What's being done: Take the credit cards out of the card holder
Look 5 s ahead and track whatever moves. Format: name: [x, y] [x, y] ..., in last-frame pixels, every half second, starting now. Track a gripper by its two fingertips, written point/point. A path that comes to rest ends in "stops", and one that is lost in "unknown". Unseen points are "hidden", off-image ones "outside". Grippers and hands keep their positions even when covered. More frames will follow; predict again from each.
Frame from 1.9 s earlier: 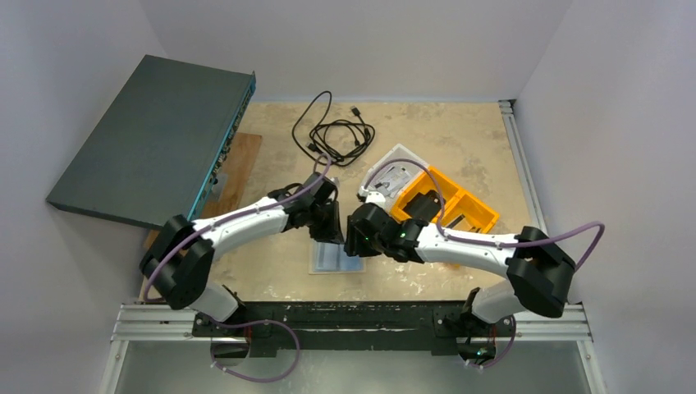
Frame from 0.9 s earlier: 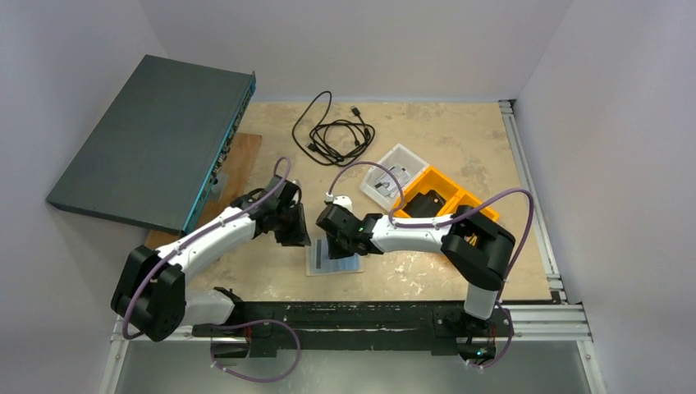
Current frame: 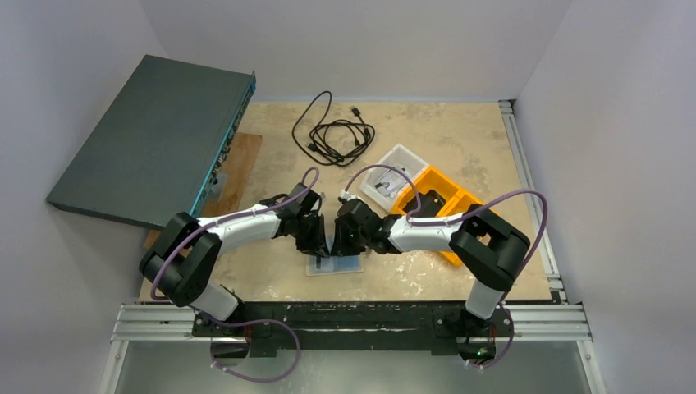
robot's left gripper: [328, 255]/[329, 255] [327, 252]/[327, 252] [343, 252]/[347, 251] [350, 252]/[362, 250] [318, 236]/[330, 234] [314, 245]/[314, 245] [316, 251]/[316, 251] [318, 251]/[318, 251] stops
robot's right gripper: [332, 253]/[333, 253] [330, 248]/[344, 246] [353, 238]/[368, 238] [362, 242]/[377, 242] [344, 244]/[356, 244] [328, 253]/[335, 253] [328, 251]/[335, 251] [327, 251]/[333, 251] [333, 251]/[338, 252] [338, 255]/[340, 256] [340, 255]/[340, 255]

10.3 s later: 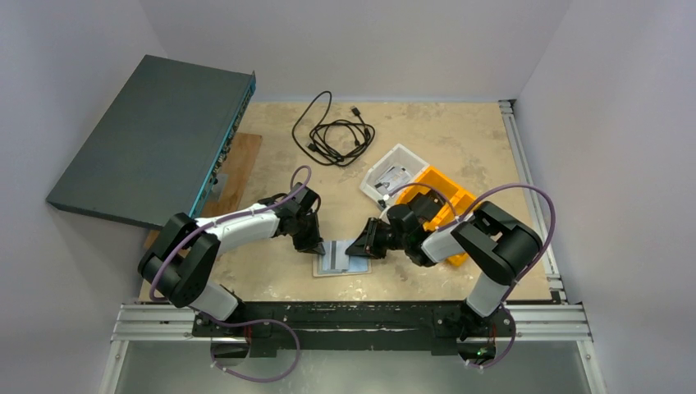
silver card with black stripe: [338, 255] [337, 255] [351, 249] [368, 232] [398, 194] [398, 178] stops
robot's left gripper: [323, 253]/[323, 253] [323, 252]/[323, 252] [323, 252]/[323, 252] [323, 241]/[325, 240] [308, 229]/[332, 226] [304, 229]/[329, 228] [303, 232]/[327, 231] [294, 240]/[318, 236] [285, 240]/[304, 235] [283, 244]/[300, 239] [301, 248]/[310, 245]
robot's right gripper: [347, 251]/[348, 252] [344, 251]/[344, 251] [360, 246]/[360, 246] [369, 228]/[369, 228] [403, 189]/[403, 189] [401, 170]/[401, 170] [394, 163]/[403, 168] [356, 216]/[366, 217] [329, 246]/[340, 245] [329, 252]/[341, 250] [337, 251]/[338, 251]

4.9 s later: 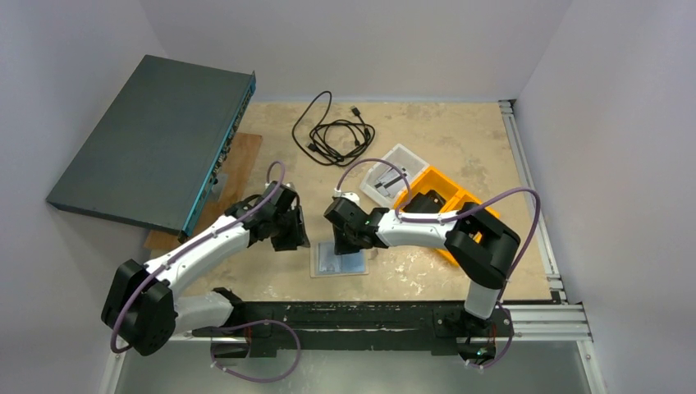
robot's left gripper: [299, 247]/[308, 245] [318, 256]/[325, 255] [327, 257]/[328, 257] [327, 253]/[327, 253] [339, 256]/[348, 256] [349, 255]/[362, 254] [330, 236]/[343, 235] [319, 245]/[320, 245] [321, 248]/[321, 248] [318, 249]/[318, 249] [315, 250]/[315, 250]
robot's right gripper: [337, 251]/[338, 251] [338, 251]/[338, 251] [336, 250]/[337, 250] [334, 245]/[347, 244] [359, 231]/[373, 232] [369, 233]/[383, 235] [357, 236]/[366, 237] [335, 250]/[340, 251] stops

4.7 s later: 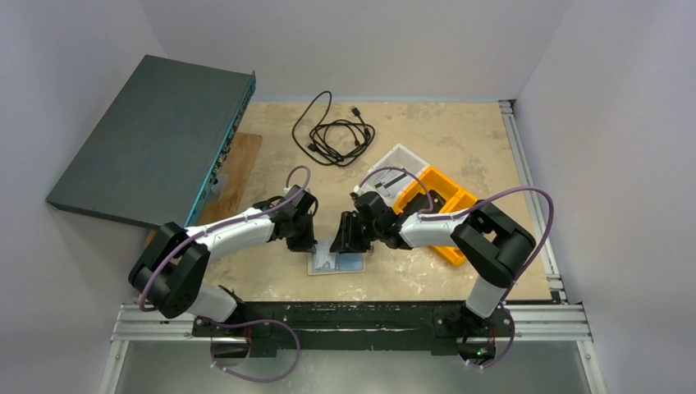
robot's right gripper: [331, 249]/[338, 250] [329, 250]/[335, 251] [332, 248]/[339, 250] [338, 251]/[340, 252] [339, 252]/[339, 252] [344, 251]/[344, 251] [347, 251]/[347, 251] [344, 251]/[346, 251] [342, 252]/[343, 253] [346, 252]/[346, 252] [348, 252]/[349, 252]

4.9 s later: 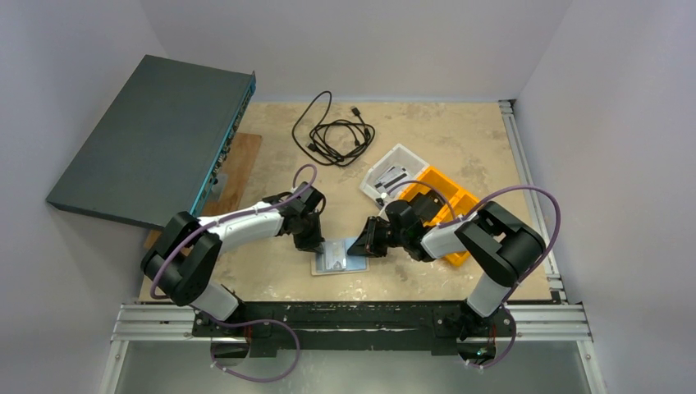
light blue card holder: [339, 256] [339, 256] [339, 256] [339, 256] [340, 256] [342, 256] [344, 256] [349, 256] stops
pale printed card: [335, 256] [335, 256] [335, 256] [336, 256] [337, 256] [339, 256] [340, 256] [347, 255] stops
robot's right gripper: [348, 252]/[349, 252] [347, 252]/[348, 252] [345, 251]/[347, 252] [343, 251]/[343, 252] [346, 251]/[346, 251] [350, 251]/[350, 251] [346, 250]/[349, 251] [350, 250]/[350, 250] [362, 248]/[362, 248] stops

